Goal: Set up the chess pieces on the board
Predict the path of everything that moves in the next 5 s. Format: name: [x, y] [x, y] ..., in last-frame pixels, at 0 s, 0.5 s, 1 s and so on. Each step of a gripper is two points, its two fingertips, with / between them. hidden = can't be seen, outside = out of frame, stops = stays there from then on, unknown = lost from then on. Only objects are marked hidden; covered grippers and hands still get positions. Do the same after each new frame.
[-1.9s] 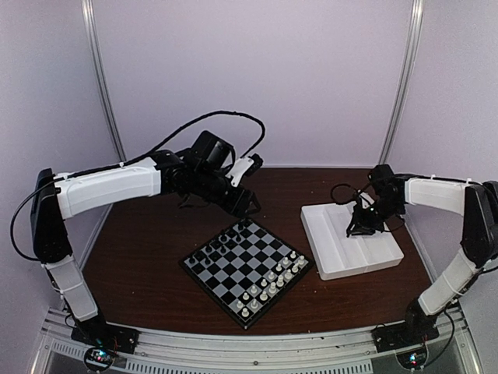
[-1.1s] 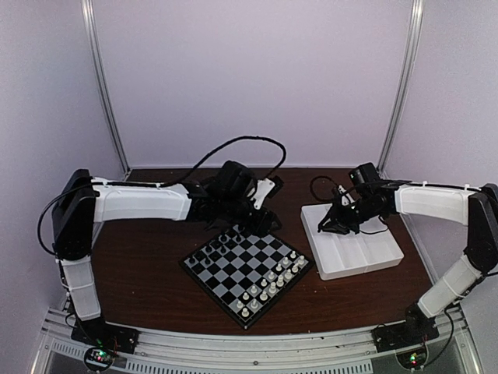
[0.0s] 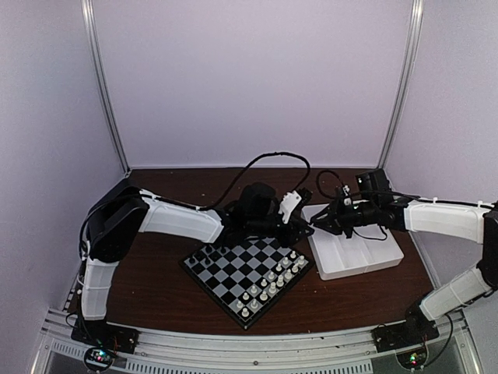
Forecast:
black chess pawn: [310, 224] [309, 226] [307, 230] [289, 234] [256, 243] [232, 267] stops
left gripper: [307, 236]/[314, 230] [307, 231]/[311, 226] [305, 232]/[309, 229] [288, 235]/[292, 233] [254, 244]/[259, 242] [229, 267]/[235, 266] [228, 271]/[234, 270] [228, 272]/[236, 269] [228, 269]/[238, 264] [229, 272]/[240, 266] [229, 273]/[238, 268]
right gripper: [311, 221]/[314, 225] [310, 223]/[313, 227] [314, 218]/[320, 227] [325, 210]/[337, 223] [339, 211]/[348, 223] [341, 216]/[349, 227] [340, 215]/[349, 226] stops

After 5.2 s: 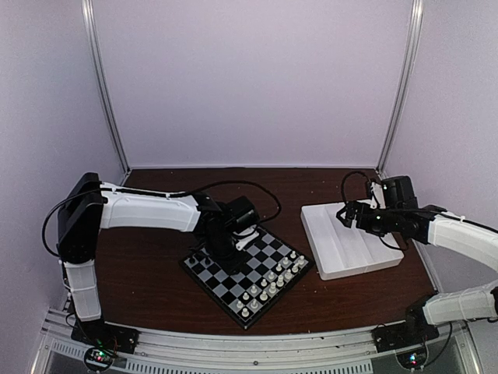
black chess pawn: [231, 270] [231, 270] [243, 256] [256, 235] [257, 226] [255, 225] stops
left gripper: [229, 273]/[237, 269] [229, 272]/[235, 269] [240, 257]/[246, 255] [254, 236]/[259, 234] [255, 227]/[260, 225] [253, 226]/[258, 224] [252, 226]/[257, 224] [251, 227]/[256, 225] [250, 228]/[256, 226] [249, 228]/[257, 225] [232, 215]/[247, 202]
right gripper: [336, 216]/[347, 227] [336, 216]/[347, 227] [343, 213]/[352, 225] [347, 211]/[355, 224] [348, 210]/[356, 224] [349, 210]/[356, 224] [349, 210]/[356, 224] [349, 210]/[356, 224] [349, 210]/[356, 224] [349, 210]/[356, 224] [365, 201]/[369, 221]

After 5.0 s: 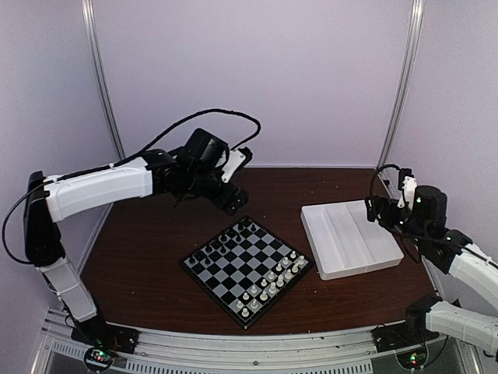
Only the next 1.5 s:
left gripper: [231, 214]/[247, 200] [165, 221]/[171, 198] [143, 233]/[145, 211] [137, 241]/[138, 221]
right gripper: [366, 200]/[370, 221] [381, 215]/[380, 234] [375, 213]/[373, 231] [370, 202]/[368, 220]

